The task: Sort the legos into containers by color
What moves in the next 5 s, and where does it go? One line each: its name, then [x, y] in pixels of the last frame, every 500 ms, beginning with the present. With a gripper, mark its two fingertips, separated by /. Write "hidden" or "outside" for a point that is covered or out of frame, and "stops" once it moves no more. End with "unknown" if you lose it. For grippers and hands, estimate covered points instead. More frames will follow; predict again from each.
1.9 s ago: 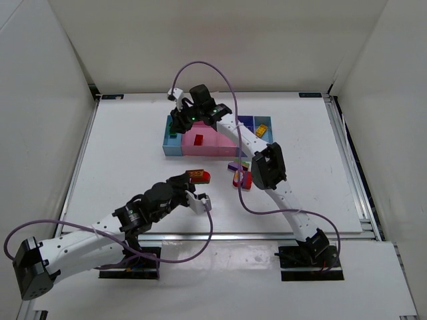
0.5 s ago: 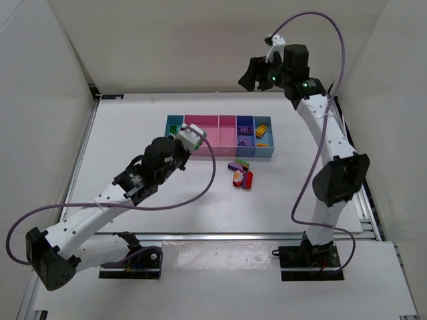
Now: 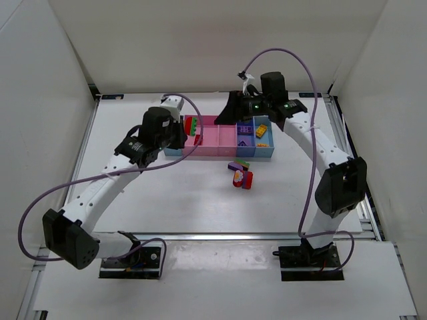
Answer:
red rounded brick: [189, 125] [188, 122] [188, 121] [189, 119] [199, 118] [217, 117] [252, 115] [261, 116] [265, 118] [261, 121] [250, 125]
green flat brick: [193, 126] [192, 122] [193, 121] [193, 120] [203, 120] [221, 119] [255, 117] [264, 118] [269, 120] [264, 123] [254, 127]
brown flat brick: hidden hidden hidden [183, 119] [173, 116] [167, 112] [205, 113] [226, 121] [226, 129] [228, 135] [228, 138]
robot's left gripper: [183, 136]/[186, 136] [184, 133]/[186, 133] [184, 132]/[186, 132] [184, 130]/[187, 130] [184, 129]/[186, 129] [163, 122]/[165, 121] [203, 123]/[206, 123] [226, 129]/[228, 129] [225, 131]/[228, 131] [222, 130]/[235, 129] [214, 119]/[217, 118]
robot's right gripper: [215, 122]/[224, 120] [199, 114]/[206, 115] [191, 115]/[198, 116] [187, 118]/[193, 119] [187, 119]/[189, 120] [214, 116]/[217, 116] [250, 116]/[254, 116] [259, 117]/[264, 117] [264, 118]/[269, 118] [259, 119]/[263, 119] [252, 127]/[252, 126]

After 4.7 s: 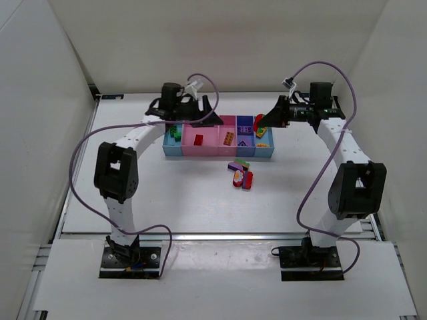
red rounded brick: [258, 123] [243, 127] [230, 130] [225, 130] stops
green flat brick: [262, 125] [247, 129] [234, 132] [230, 132] stops
robot's left gripper: [215, 125]/[224, 123] [217, 119]/[218, 119] [218, 121]/[219, 121] [221, 123]/[221, 124] [223, 124]/[222, 125] stops
robot's right gripper: [257, 123]/[258, 123] [240, 130]/[239, 129] [229, 132]/[228, 130] [224, 131]/[223, 130] [221, 131]/[220, 130] [221, 131]/[220, 130] [221, 131]/[219, 130] [220, 131]/[219, 128] [227, 128]/[226, 127] stops

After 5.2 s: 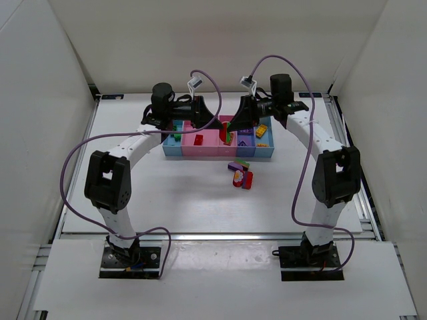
red rounded brick: [223, 132] [218, 132] [205, 127] [193, 125] [196, 132] [199, 133] [198, 132] stops
green flat brick: [228, 133] [228, 133] [234, 131] [234, 130] [235, 127] [227, 125] [201, 125] [178, 126] [174, 130] [176, 136] [176, 137]
robot's left gripper: [224, 126]/[224, 127] [218, 127]/[218, 127] [207, 124]/[209, 124] [190, 120]/[196, 121] [190, 127]/[199, 127] [182, 123]/[193, 121] [143, 104]/[157, 100] [137, 120]/[151, 116] [135, 121]/[150, 118] [136, 122]/[150, 118] [139, 126]/[153, 123]
robot's right gripper: [226, 129]/[225, 128] [226, 131]/[225, 130] [232, 129]/[232, 128] [233, 128]/[233, 126] [233, 122]/[235, 121] [231, 121]/[233, 119] [197, 123]/[199, 120] [176, 126]/[178, 122] [173, 131]/[175, 127] [169, 135]/[175, 127] [174, 135]/[182, 125]

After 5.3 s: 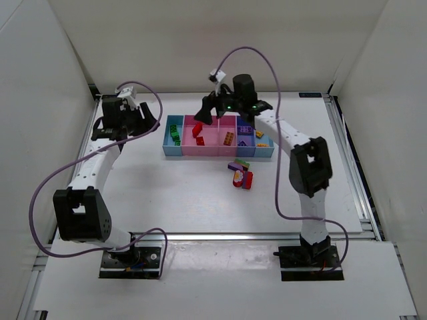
robot's left gripper: [146, 126]/[159, 123] [189, 137]/[198, 141] [213, 163]/[215, 172] [209, 168]/[213, 179] [210, 162]/[215, 173] [224, 166]/[225, 175] [230, 161]/[229, 171] [233, 159]/[232, 168] [234, 160]/[233, 167] [234, 163]/[234, 169] [234, 163]/[234, 168]
robot's right gripper: [194, 118]/[204, 106] [225, 139]/[236, 125] [247, 149]/[261, 134] [234, 170]/[240, 151] [231, 173]/[235, 152] [242, 175]/[251, 153] [252, 171]/[263, 151] [255, 169]/[267, 151] stops

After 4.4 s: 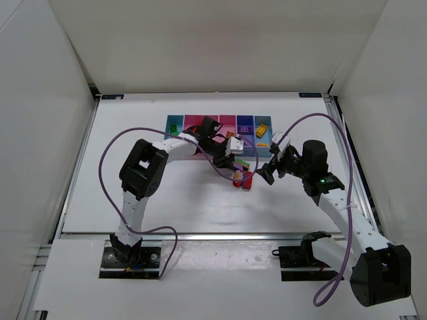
purple curved brick: [236, 167] [236, 166] [237, 166] [229, 170] [223, 166] [217, 161] [218, 161] [218, 160] [219, 160] [219, 160] [218, 169]
green flat brick: [242, 163] [243, 162] [243, 162] [234, 166] [228, 161] [222, 155] [223, 155] [223, 154] [223, 153] [223, 153] [234, 144]
brown flat brick: [241, 165] [242, 165] [243, 165] [233, 168] [227, 163] [222, 158] [223, 158] [224, 157] [224, 157] [224, 157] [235, 147]
robot's left gripper: [234, 161]/[234, 168] [234, 162]/[234, 168] [235, 164]/[235, 167] [223, 169]/[223, 172] [213, 162]/[213, 166] [212, 157]/[212, 161] [213, 155]/[213, 160] [214, 155]/[214, 159] [214, 155]/[214, 159] [214, 156]/[213, 160] [215, 163]/[214, 167]
robot's right gripper: [256, 169]/[269, 151] [256, 169]/[269, 151] [259, 167]/[273, 151] [262, 157]/[276, 146] [237, 146]/[241, 133] [229, 160]/[230, 149] [224, 157]/[224, 145] [218, 160]/[218, 150] [218, 158]/[218, 155] [218, 158]/[218, 155] [226, 149]/[227, 145]

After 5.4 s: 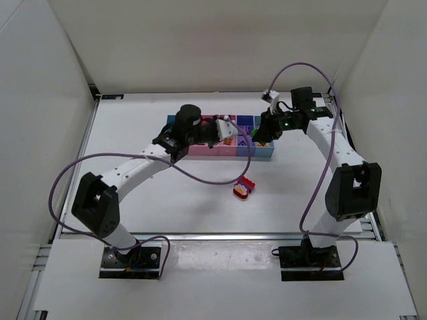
purple curved brick: hidden [252, 119] [248, 121] [245, 126] [245, 137] stops
green flat brick: [258, 135] [272, 133] [275, 132] [274, 131] [269, 132] [255, 128] [246, 123] [237, 127] [234, 127] stops
brown flat brick: [259, 138] [272, 137] [275, 136] [275, 136] [269, 136] [255, 131] [245, 126] [236, 131] stops
robot's left gripper: [232, 130]/[233, 134] [246, 119]/[248, 121] [237, 126]/[240, 126] [236, 126]/[243, 127] [235, 124]/[240, 125] [224, 119]/[223, 122] [221, 119]/[223, 123] [224, 116]/[226, 120] [225, 122]/[225, 127] stops
robot's right gripper: [252, 139]/[255, 136] [266, 135]/[271, 132] [271, 134]/[276, 131] [272, 135]/[277, 133] [264, 135]/[267, 133] [248, 130]/[248, 129] [240, 123]/[239, 123] [229, 131]/[228, 130] [228, 131]/[227, 130] stops

